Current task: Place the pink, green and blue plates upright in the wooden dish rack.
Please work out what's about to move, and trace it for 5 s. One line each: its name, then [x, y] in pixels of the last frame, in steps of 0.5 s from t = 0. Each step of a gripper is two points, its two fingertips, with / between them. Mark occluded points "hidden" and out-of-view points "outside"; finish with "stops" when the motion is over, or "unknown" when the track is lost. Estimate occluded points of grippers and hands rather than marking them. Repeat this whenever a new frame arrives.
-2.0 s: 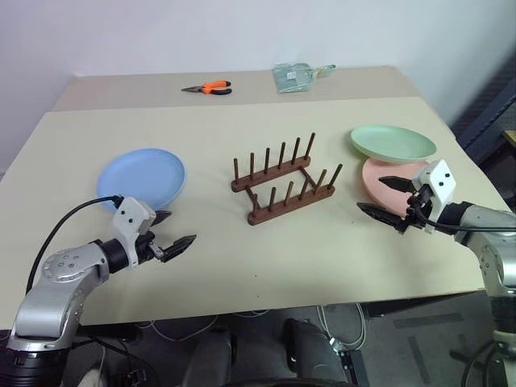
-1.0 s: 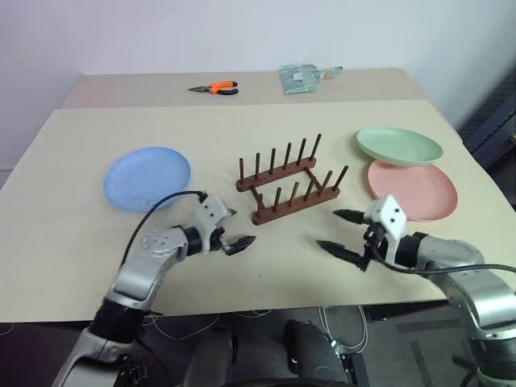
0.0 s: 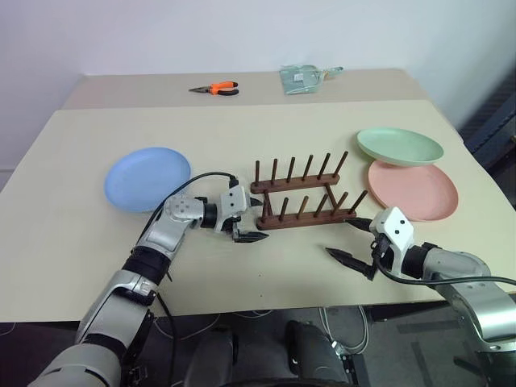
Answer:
wooden dish rack: [305, 196] [297, 195] [298, 184] [297, 180] stops
pink plate: [413, 189] [403, 185] [406, 188] [404, 187] [401, 185] [406, 184] [408, 201] [390, 86] [368, 100] [348, 139] [346, 147]
green plate: [401, 147] [389, 143] [393, 146] [390, 145] [388, 144] [392, 144] [385, 148] stops
blue plate: [148, 179] [138, 184] [144, 182] [141, 184] stops
left gripper: [264, 203]/[269, 235] [239, 235]/[240, 240] [271, 222]/[274, 227] [259, 211]/[262, 216] [248, 206]/[251, 210] [257, 222]/[260, 227] [258, 226]/[261, 231] [261, 225]/[265, 231] [264, 219]/[268, 224] stops
right gripper: [343, 219]/[325, 248] [352, 234]/[350, 239] [333, 206]/[331, 210] [364, 200]/[352, 212] [394, 192]/[375, 212] [389, 197]/[382, 205] [405, 211]/[395, 218] [407, 82]/[400, 84] [385, 81]/[380, 83] [362, 104]/[357, 106] [463, 100]/[427, 104]

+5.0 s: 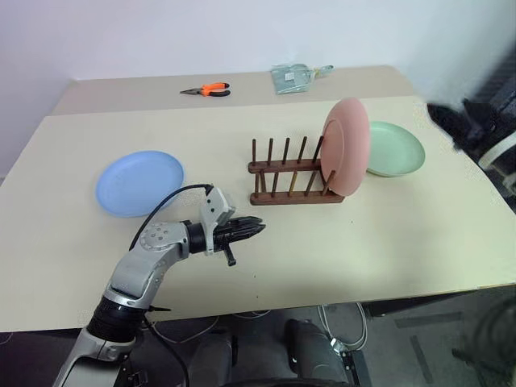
pink plate: [346, 147] [347, 147] [346, 147] [344, 146] [352, 146] [360, 147] [362, 148] [363, 150] [369, 151] [368, 150] [363, 148]
green plate: [385, 149] [385, 148] [424, 122] [449, 80] [384, 95] [318, 111] [310, 148] [306, 148] [312, 148] [311, 148] [306, 148]
blue plate: [140, 184] [140, 184] [140, 184] [137, 184] [139, 184] [141, 183] [141, 183] [137, 185] [143, 181] [163, 161] [223, 97]
left gripper: [263, 219]/[266, 226] [267, 219]/[270, 226] [262, 213]/[266, 219] [254, 205]/[258, 211] [250, 209]/[253, 214] [245, 212]/[248, 218] [246, 210]/[250, 215] [151, 135]/[187, 139] [119, 185]/[115, 198] [130, 172]/[130, 178] [172, 87]/[176, 90]
right gripper: [463, 100]/[427, 104] [390, 163]/[373, 177] [411, 148]/[401, 156] [425, 117]/[418, 120] [374, 123]/[368, 126] [322, 130]/[318, 133] [327, 139]/[316, 149] [363, 47]/[331, 85] [262, 172]/[258, 220] [263, 167]/[256, 194] [245, 163]/[245, 122]

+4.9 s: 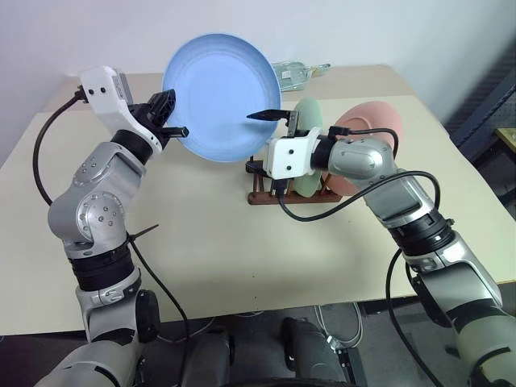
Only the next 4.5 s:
blue plate: [222, 98] [228, 95] [232, 43] [252, 81] [262, 118] [269, 141] [272, 148] stops
left gripper: [171, 90]/[175, 93] [176, 77]/[180, 81] [117, 114]/[146, 112] [183, 178]/[208, 191] [205, 188]/[228, 203] [210, 186]/[234, 203] [241, 195]/[261, 217] [263, 201]/[280, 228] [245, 199]/[263, 224] [229, 197]/[249, 220]
right gripper: [245, 164]/[246, 117] [244, 156]/[242, 144] [238, 100]/[231, 105] [254, 100]/[249, 103] [262, 113]/[257, 115] [292, 109]/[276, 129] [402, 94]/[394, 103] [400, 148]/[397, 152] [404, 153]/[401, 157] [402, 162]/[399, 166]

